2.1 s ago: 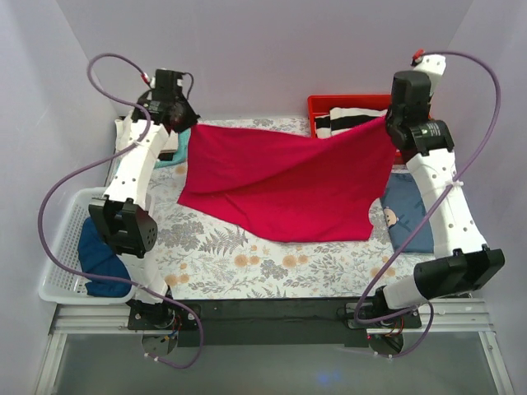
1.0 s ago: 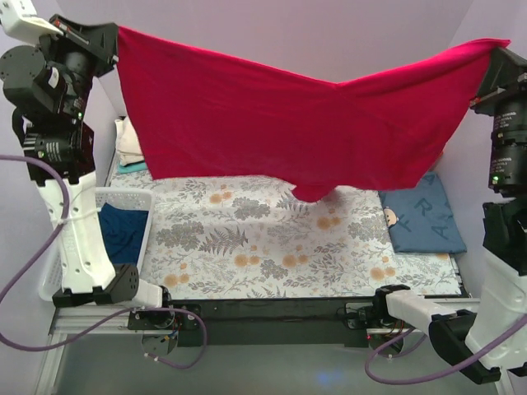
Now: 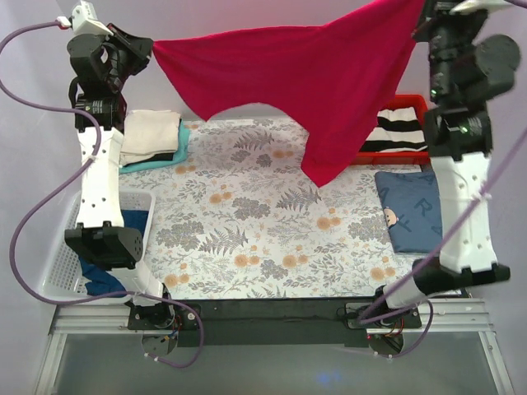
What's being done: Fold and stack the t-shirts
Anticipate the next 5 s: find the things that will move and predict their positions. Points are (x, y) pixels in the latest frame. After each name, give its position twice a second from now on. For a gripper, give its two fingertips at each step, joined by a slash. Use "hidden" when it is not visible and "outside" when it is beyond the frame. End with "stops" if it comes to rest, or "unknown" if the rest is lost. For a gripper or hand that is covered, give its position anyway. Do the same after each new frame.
red t-shirt: (301, 78) (345, 123) (282, 152) (266, 167) (268, 176) (271, 185) (277, 172) (273, 132) (280, 113) (286, 148) (260, 155)
robot's left gripper: (148, 39)/(150, 38) (114, 40)/(116, 38) (141, 48)/(142, 46) (158, 46)/(159, 44) (143, 80)/(145, 79) (164, 167)/(165, 166) (164, 149)/(165, 147) (152, 84)/(153, 82) (128, 71)/(130, 70) (103, 59)/(104, 58) (134, 60)/(135, 58)
robot's right gripper: outside outside outside outside (445, 29)/(445, 29) (385, 145)/(385, 145) (390, 115)/(390, 115) (377, 39)/(377, 39) (406, 25)/(406, 25) (434, 28)/(434, 28) (356, 17)/(356, 17)

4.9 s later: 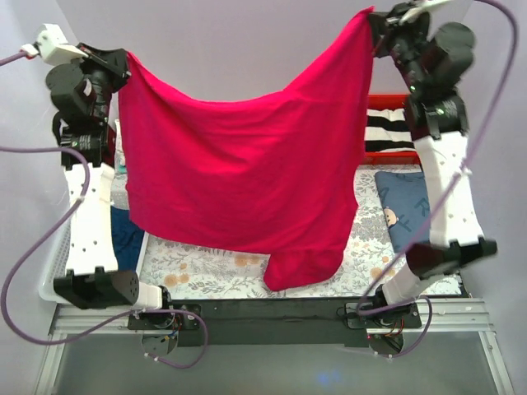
red t-shirt: (251, 169) (287, 111) (300, 100) (277, 163) (263, 200) (269, 182) (277, 145) (295, 141) (286, 182) (275, 193) (275, 178)
robot's left gripper: (121, 50)/(123, 49) (133, 46)/(135, 45) (153, 130)/(155, 130) (157, 191)/(158, 189) (154, 222)/(155, 220) (152, 205)/(152, 203) (135, 97)/(136, 96) (100, 60)/(102, 58) (91, 58)/(93, 57) (170, 131)/(172, 129) (183, 117)/(184, 116)
robot's right gripper: (371, 13)/(371, 13) outside (372, 94)/(372, 94) (375, 186)/(375, 186) (383, 209)/(383, 209) (385, 189)/(385, 189) (419, 81)/(419, 81) (481, 65)/(481, 65) outside (357, 87)/(357, 87) (346, 75)/(346, 75)

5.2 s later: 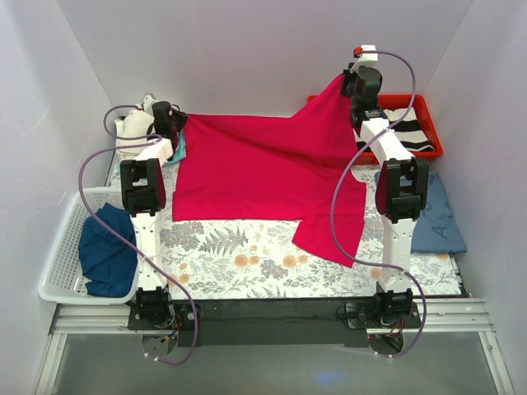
red t-shirt: (275, 173) (275, 174) (275, 174) (276, 183) (275, 178) (278, 156) (286, 175) (313, 207) (336, 222) (304, 222) (273, 221)
robot's left gripper: (183, 115)/(184, 113) (181, 119)/(181, 118) (184, 120)/(185, 119) (187, 146)/(188, 144) (179, 113)/(180, 112) (152, 71)/(153, 70) (126, 90)/(129, 90) (131, 131)/(134, 131) (107, 158)/(110, 159) (133, 141)/(135, 140) (169, 157)/(171, 156)
robot's right gripper: (347, 76)/(347, 76) (349, 75)/(349, 75) (351, 92)/(351, 92) (349, 121)/(349, 121) (362, 100)/(362, 100) (406, 81)/(406, 81) (435, 90)/(435, 90) (481, 104)/(481, 104) (508, 136)/(508, 136) (461, 84)/(461, 84) (363, 115)/(363, 115)

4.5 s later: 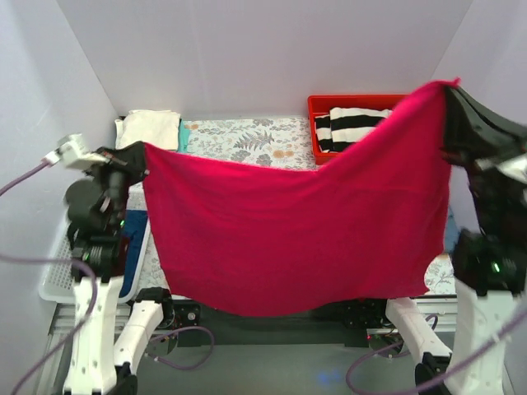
red t-shirt: (301, 222) (270, 221) (273, 207) (273, 204) (273, 205) (273, 215) (273, 221) stops
robot's left gripper: (139, 141)/(141, 140) (170, 156)/(171, 155) (191, 144)/(192, 143) (185, 133)/(186, 132) (182, 142)/(183, 140) (179, 164)/(180, 162) (178, 183)/(179, 182) (177, 201)/(182, 193) (175, 193)/(180, 185) (165, 186)/(170, 179) (171, 181)/(176, 174)
robot's right gripper: (450, 78)/(450, 78) (361, 116)/(361, 116) (351, 105)/(351, 105) (352, 109)/(352, 109) (357, 125)/(357, 125) (363, 161)/(363, 161) (367, 193)/(367, 193) (366, 203)/(374, 206) (351, 189)/(354, 190) (325, 175)/(328, 175) (319, 184)/(326, 184)

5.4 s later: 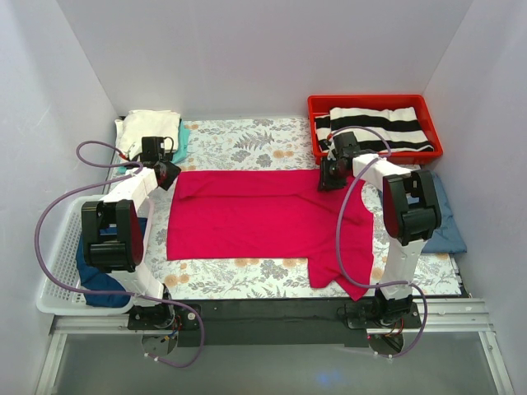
red t-shirt: (273, 221) (273, 221) (273, 221) (273, 223) (273, 221) (274, 215) (274, 210) stops
robot's left gripper: (172, 181)/(177, 174) (172, 181)/(177, 174) (174, 181)/(178, 174) (175, 182)/(180, 175) (191, 178)/(197, 173) (195, 184)/(200, 179) (194, 175)/(200, 170) (188, 162)/(196, 155) (188, 214)/(197, 206) (171, 242)/(179, 234) (172, 246)/(180, 238)
robot's right gripper: (319, 190)/(324, 190) (319, 192)/(319, 192) (312, 204)/(312, 204) (308, 223)/(314, 222) (312, 200)/(318, 199) (318, 194)/(324, 194) (321, 177)/(326, 177) (327, 160)/(334, 160) (340, 186)/(348, 186) (340, 196)/(347, 196) (340, 196)/(346, 196)

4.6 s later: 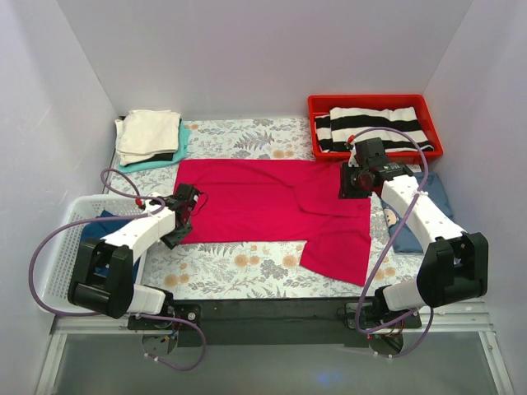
robot's left gripper: (171, 244)/(179, 236) (173, 245)/(180, 237) (176, 240)/(177, 239) (177, 225)/(178, 224) (178, 224)/(179, 223) (180, 222)/(181, 220) (179, 220)/(181, 219) (174, 213)/(176, 212) (171, 212)/(173, 211) (173, 211)/(174, 210) (175, 209)/(176, 208)
robot's right gripper: (340, 196)/(346, 196) (340, 196)/(346, 196) (345, 217)/(351, 217) (358, 250)/(364, 251) (359, 271)/(367, 274) (359, 266)/(367, 269) (356, 272)/(367, 275) (352, 276)/(362, 280) (354, 277)/(354, 277) (357, 252)/(357, 252) (358, 237)/(361, 238)

